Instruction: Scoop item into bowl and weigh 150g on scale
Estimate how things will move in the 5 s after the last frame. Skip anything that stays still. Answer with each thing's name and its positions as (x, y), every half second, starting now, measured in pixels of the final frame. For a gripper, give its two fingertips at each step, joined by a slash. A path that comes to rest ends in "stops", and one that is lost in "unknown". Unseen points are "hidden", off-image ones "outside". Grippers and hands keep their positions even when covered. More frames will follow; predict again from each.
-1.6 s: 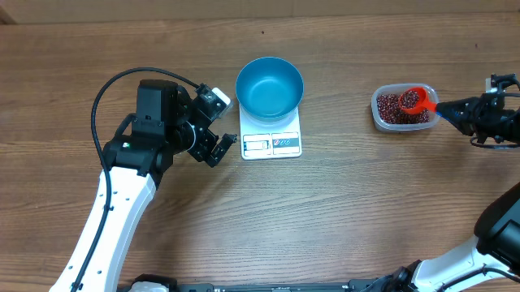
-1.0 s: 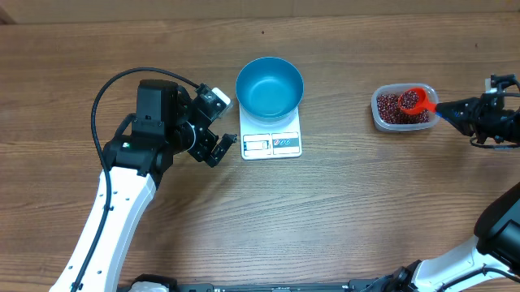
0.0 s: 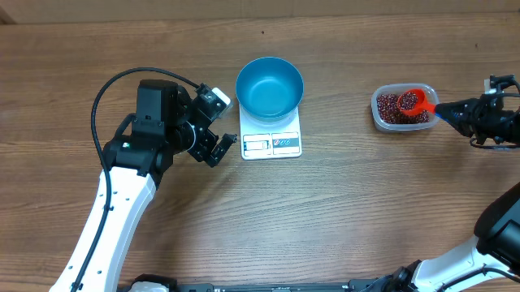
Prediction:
red measuring scoop: (415, 102) (415, 102) (415, 102) (414, 102) (414, 102) (413, 102) (408, 103) (385, 102) (313, 89) (280, 84) (279, 77)
robot's right gripper: (437, 110)/(437, 110) (437, 110)/(437, 110) (437, 110)/(437, 110) (436, 110)/(436, 110) (437, 110)/(437, 110) (436, 110)/(436, 110) (434, 111)/(434, 111) (413, 107)/(413, 107) (339, 93)/(339, 93) (300, 90)/(300, 90) (289, 80)/(289, 80)

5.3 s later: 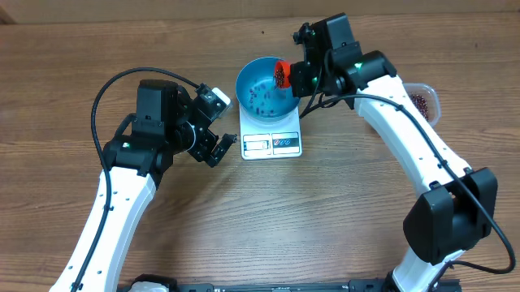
red measuring scoop: (283, 75) hidden hidden hidden (432, 88) (422, 104) (418, 108) (410, 110) (402, 112) (417, 104) (418, 96)
robot's right gripper: (294, 79)/(294, 79) (287, 82)/(287, 82) (283, 84)/(283, 84) (360, 65)/(360, 65) (445, 89)/(445, 89) (432, 105)/(432, 105) (430, 105)/(430, 105) (409, 114)/(409, 114) (410, 114)/(410, 114) (440, 111)/(440, 111) (440, 106)/(440, 106)

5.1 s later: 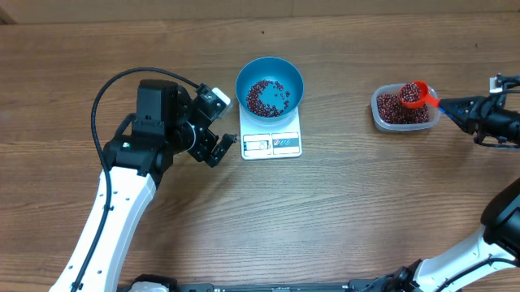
red measuring scoop: (418, 95) (415, 80) (340, 84) (289, 97) (276, 79) hidden hidden (425, 58) (434, 93) (423, 110) (405, 108)
robot's right gripper: (440, 104)/(440, 104) (437, 94)/(437, 94) (365, 93)/(365, 93) (314, 98)/(314, 98) (292, 79)/(292, 79) (290, 73)/(290, 73) (292, 74)/(292, 74) (416, 62)/(416, 62) (444, 94)/(444, 94) (430, 106)/(430, 106) (408, 102)/(408, 102)

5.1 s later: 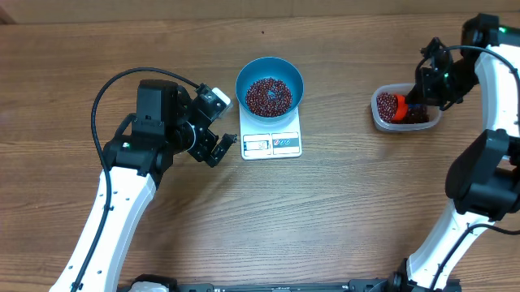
red measuring scoop: (401, 107) (404, 109) (413, 103) (417, 92) (414, 76) (369, 72) (313, 84) (284, 88) (281, 79) hidden hidden
robot's right gripper: (410, 102)/(410, 102) (414, 110)/(414, 110) (442, 106)/(442, 106) (444, 101)/(444, 101) (445, 87)/(445, 87) (396, 79)/(396, 79) (332, 90)/(332, 90) (301, 92)/(301, 92) (293, 71)/(293, 71) (293, 69)/(293, 69) (288, 71)/(288, 71)

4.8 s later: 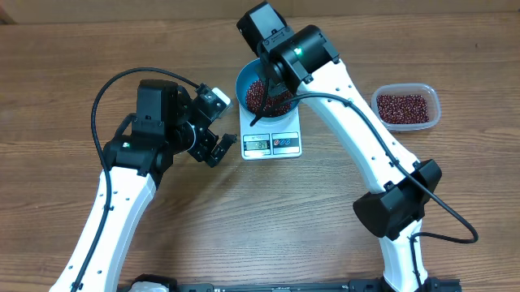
red measuring scoop: hidden hidden (395, 51) (419, 68) (419, 82) (414, 99) (409, 106) (401, 104) (397, 106) (404, 107) (419, 106)
robot's right gripper: (289, 70)/(289, 70) (295, 69)/(295, 69) (416, 54)/(416, 54) (431, 66)/(431, 66) (428, 76)/(429, 76) (421, 95)/(421, 95) (413, 101)/(413, 101) (405, 99)/(405, 99) (395, 103)/(395, 103) (420, 104)/(420, 104) (444, 109)/(444, 109)

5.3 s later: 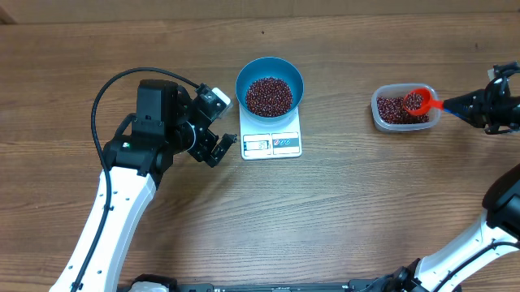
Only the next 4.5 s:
red measuring scoop: (420, 102) (414, 85) (356, 83) (304, 83) (283, 83) (282, 64) (276, 62) (287, 52) (372, 40) (415, 80)
robot's right gripper: (445, 106)/(445, 106) (439, 93)/(439, 93) (379, 85)/(379, 85) (328, 83)/(328, 83) (301, 82)/(301, 82) (295, 67)/(295, 67) (288, 71)/(288, 71) (288, 66)/(288, 66) (392, 40)/(392, 40) (433, 80)/(433, 80)

